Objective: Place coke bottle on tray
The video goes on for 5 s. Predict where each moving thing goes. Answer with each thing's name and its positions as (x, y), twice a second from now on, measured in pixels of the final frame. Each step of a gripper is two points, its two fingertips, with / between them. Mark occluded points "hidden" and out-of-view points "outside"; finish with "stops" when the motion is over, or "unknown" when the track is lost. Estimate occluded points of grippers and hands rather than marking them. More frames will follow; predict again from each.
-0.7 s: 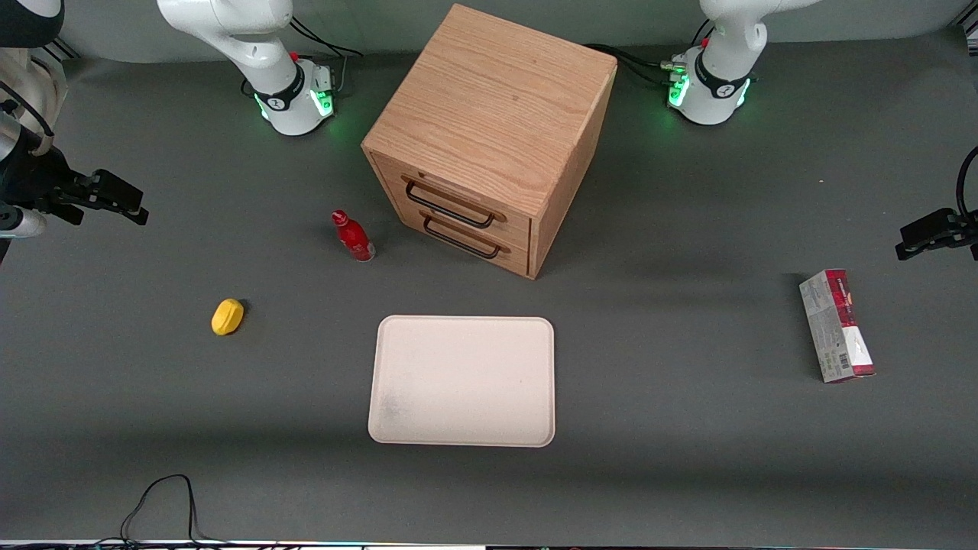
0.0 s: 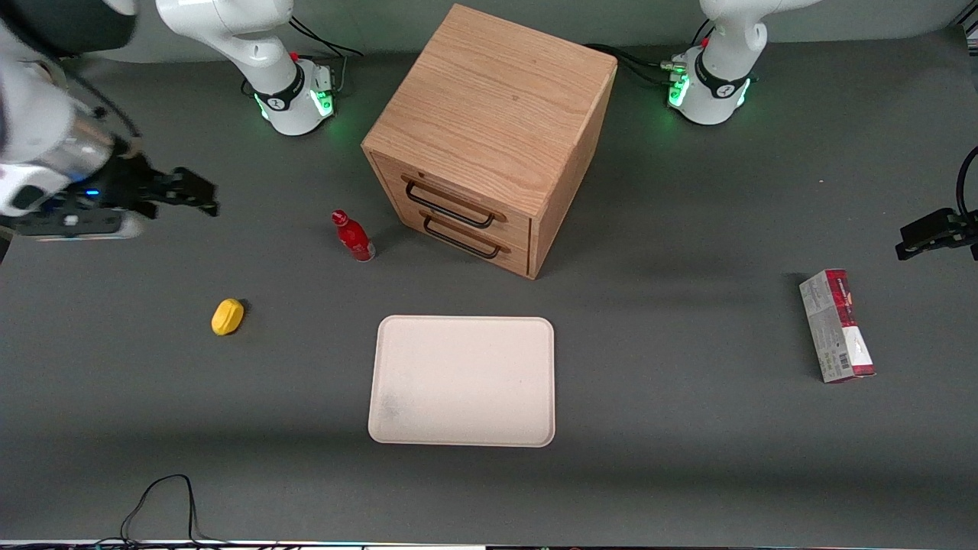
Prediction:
red coke bottle: (353, 237) (353, 237) (353, 237) (353, 237) (353, 237) (354, 237) (357, 238) (352, 239) (348, 260) (353, 300) (370, 357)
gripper: (158, 213)/(214, 211) (267, 205)/(318, 202) (303, 207)/(347, 205) (319, 212)/(360, 210) (323, 217)/(364, 216) (329, 220)/(362, 218) (339, 221)/(353, 221) (335, 219)/(350, 218) (319, 234)/(336, 233) (327, 280)/(346, 278) (346, 343)/(365, 340)

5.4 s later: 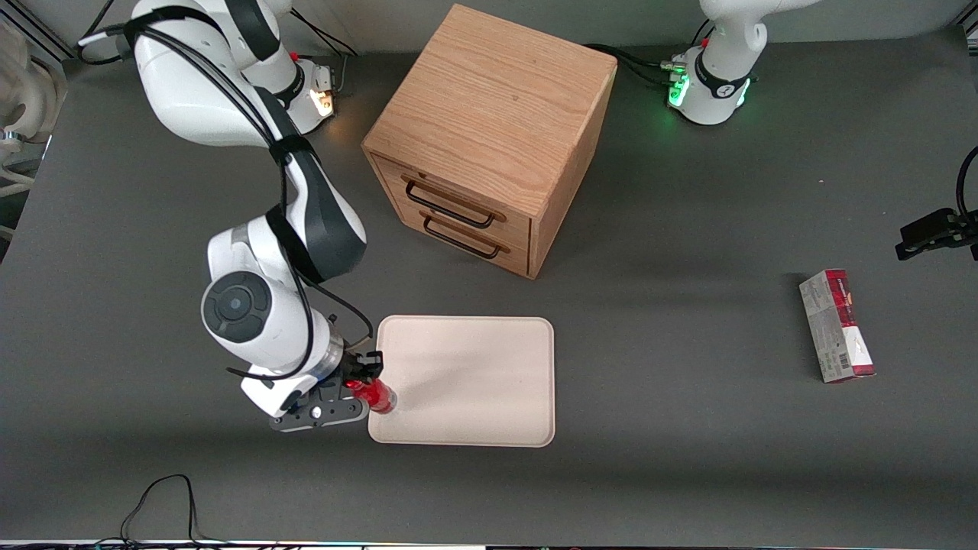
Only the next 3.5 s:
gripper: (350, 382)/(368, 379) (367, 395)/(383, 393) (369, 397)/(385, 395) (356, 400)/(388, 395) (343, 404)/(391, 396) (257, 382)/(311, 371) (179, 317)/(237, 311) (135, 272)/(192, 271)

